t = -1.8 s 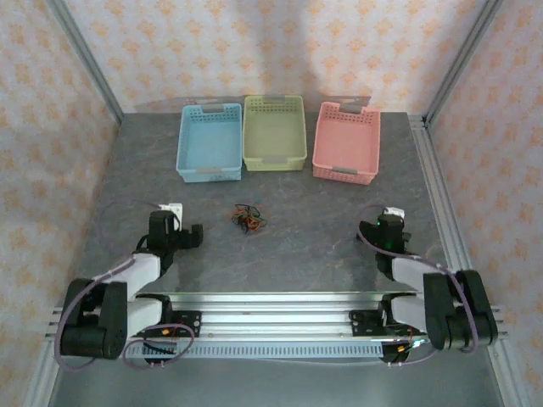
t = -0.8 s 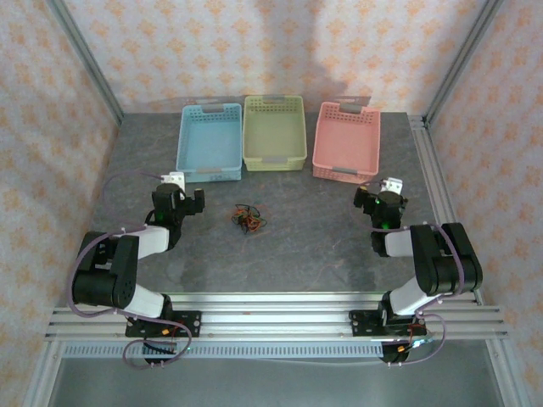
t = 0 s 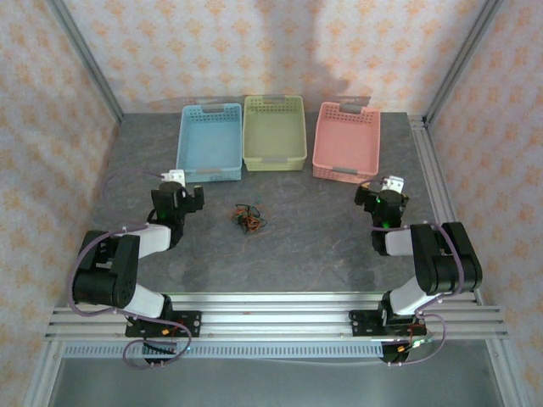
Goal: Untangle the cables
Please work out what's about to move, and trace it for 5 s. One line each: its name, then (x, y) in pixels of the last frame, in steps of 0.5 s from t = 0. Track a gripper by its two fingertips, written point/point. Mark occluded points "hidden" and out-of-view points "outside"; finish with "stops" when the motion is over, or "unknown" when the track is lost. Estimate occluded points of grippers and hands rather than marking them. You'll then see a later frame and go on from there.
green cable: (250, 215) (250, 215) (250, 215) (250, 215) (250, 215) (260, 214) (267, 210) (272, 203) stops
orange cable: (248, 220) (248, 220) (248, 220) (248, 220) (247, 220) (257, 220) (264, 215) (269, 208) stops
black cable: (248, 216) (248, 216) (248, 216) (248, 216) (246, 217) (255, 216) (261, 212) (267, 207) stops
robot's left gripper: (165, 189)/(195, 188) (156, 177)/(188, 170) (178, 180)/(206, 175) (189, 178)/(216, 175) (195, 179)/(221, 176) (200, 180)/(223, 179) (237, 179)/(255, 178) (242, 199)/(259, 195) (246, 204)/(259, 200) (243, 196)/(257, 194) (251, 197)/(262, 195)
robot's right gripper: (366, 186)/(395, 193) (368, 185)/(394, 192) (319, 177)/(343, 170) (262, 212)/(274, 199) (249, 209)/(259, 200) (261, 204)/(261, 204) (271, 189)/(271, 189) (276, 186)/(276, 186) stops

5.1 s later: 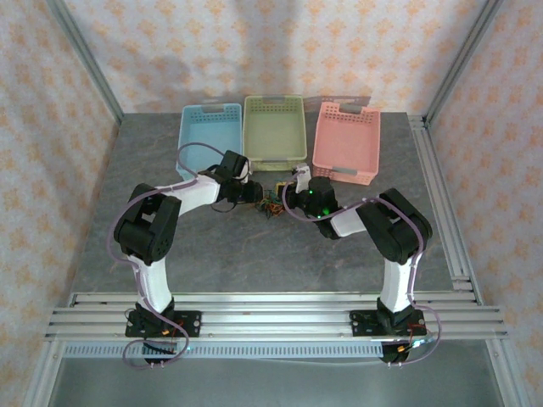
green cable: (274, 202) (275, 201) (281, 196) (288, 189) (292, 193) (289, 202) (288, 206) (277, 213) (266, 220) (259, 224) (259, 224)
orange cable: (270, 204) (268, 203) (252, 199) (242, 196) (233, 197) (223, 208) (221, 214) (221, 217) (221, 219) stops
black cable: (269, 205) (270, 203) (265, 198) (267, 190) (264, 196) (256, 206) (253, 214) (250, 215) (247, 216) stops
robot's left gripper: (252, 197)/(260, 196) (245, 196)/(245, 196) (208, 197)/(208, 197) (184, 207)/(184, 207) (153, 200)/(153, 200) (137, 215)/(137, 215) (133, 218)/(133, 218) (143, 213)/(143, 213) stops
robot's right gripper: (278, 185)/(278, 185) (281, 185)/(281, 185) (316, 180)/(316, 180) (338, 178)/(338, 178) (355, 181)/(355, 181) (364, 182)/(364, 182) (377, 185)/(377, 185) (363, 179)/(375, 187) (298, 177)/(310, 177) (269, 203)/(278, 192) (284, 227)/(292, 214)

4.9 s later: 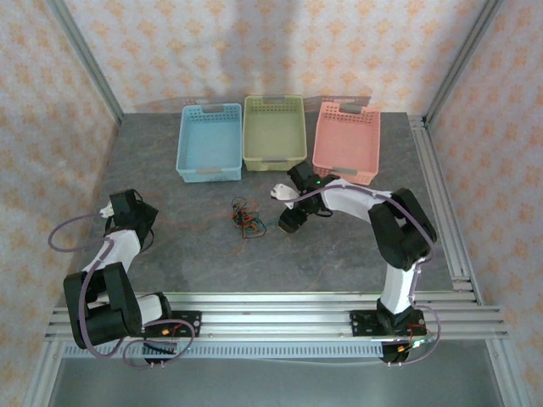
green cable: (259, 224) (260, 225) (265, 215) (271, 206) (273, 202) (275, 199) (293, 184) (323, 173) (312, 154) (311, 92) (321, 120)
orange cable: (221, 220) (223, 226) (231, 225) (239, 225) (240, 224) (233, 221) (203, 215) (186, 230) (197, 232) (202, 226) (202, 226)
black cable: (245, 216) (245, 217) (248, 214) (250, 210) (250, 208) (242, 205) (205, 203) (190, 220) (205, 218) (206, 209) (205, 209)
robot's left gripper: (146, 214)/(146, 214) (145, 220)/(154, 204) (183, 206)/(200, 191) (220, 215)/(242, 212) (227, 217)/(244, 216) (234, 214)/(234, 214) (183, 192)/(183, 192) (180, 206)/(181, 206) (206, 204)/(207, 204) stops
robot's right gripper: (284, 225)/(292, 212) (288, 220)/(288, 220) (289, 204)/(289, 204) (294, 193)/(295, 193) (295, 194)/(295, 194) (295, 194)/(295, 194) (325, 183)/(325, 183) (341, 180)/(341, 180) (314, 172)/(314, 172) (322, 96)/(323, 96) (331, 115)/(342, 117)

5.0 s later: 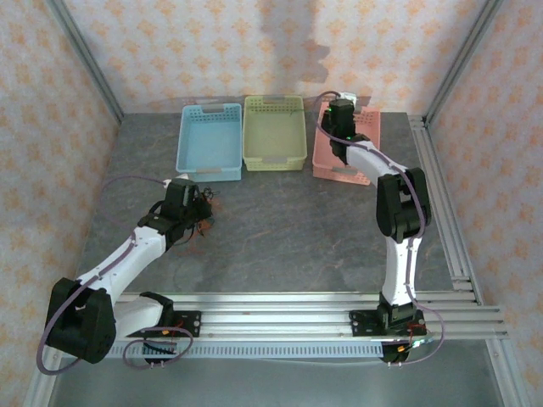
green cable: (321, 120) (322, 134) (323, 138) (323, 139) (324, 137) (331, 135) (330, 136) (326, 137) stops
pink basket: (346, 142) (346, 142) (346, 142) (345, 142) (345, 137) (352, 133) (355, 133) (354, 133) stops
robot's right gripper: (330, 114)/(342, 116) (331, 123)/(344, 125) (305, 120)/(319, 117) (308, 133)/(317, 131) (312, 131)/(312, 131) (321, 125)/(321, 125) (324, 122)/(327, 123) (322, 119)/(327, 122) (316, 126)/(325, 128) (317, 126)/(321, 128) (315, 120)/(319, 123)

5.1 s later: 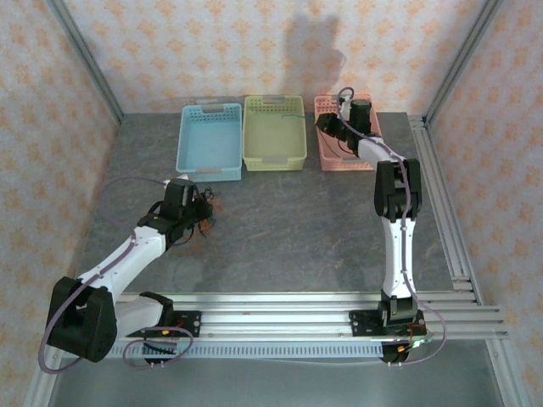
green cable: (322, 136) (324, 136) (343, 143) (340, 143) (335, 143) (330, 143) (326, 142) stops
orange cable: (204, 226) (204, 226) (204, 226) (204, 226) (204, 226) (204, 226) (214, 226) (237, 225) (260, 223) (265, 223) (266, 223)
black cable: (207, 210) (207, 210) (207, 210) (207, 210) (208, 210) (208, 210) (218, 210) (240, 211) (263, 211) (269, 212) (269, 212)
pink basket: (350, 132) (347, 132) (350, 137) (351, 137) (345, 137) (340, 138) (336, 139) stops
robot's left gripper: (203, 204)/(203, 204) (203, 204)/(203, 204) (203, 204)/(203, 204) (203, 204)/(203, 204) (203, 204)/(203, 204) (204, 204)/(204, 204) (204, 205)/(204, 205) (238, 196)/(238, 196) (267, 200)/(267, 200) stops
robot's right gripper: (316, 120)/(317, 121) (318, 123)/(318, 123) (348, 138)/(348, 138) (345, 128)/(352, 134) (337, 122)/(345, 127) (308, 137)/(315, 141) (299, 132)/(306, 136) (303, 152)/(310, 153) (297, 182)/(304, 181) (291, 199)/(298, 198) (283, 192)/(289, 191)

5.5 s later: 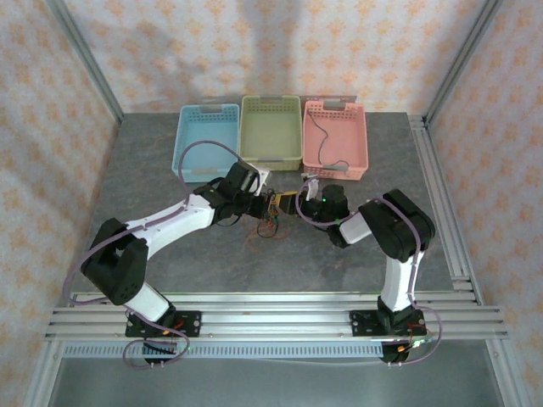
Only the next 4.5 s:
robot's right gripper: (277, 197)/(284, 195) (283, 193)/(283, 193) (287, 190)/(289, 189) (280, 193)/(290, 189) (278, 194)/(288, 189) (280, 193)/(285, 190) (282, 192)/(282, 192) (291, 191)/(291, 191) (279, 199)/(287, 194) (280, 202)/(286, 197)

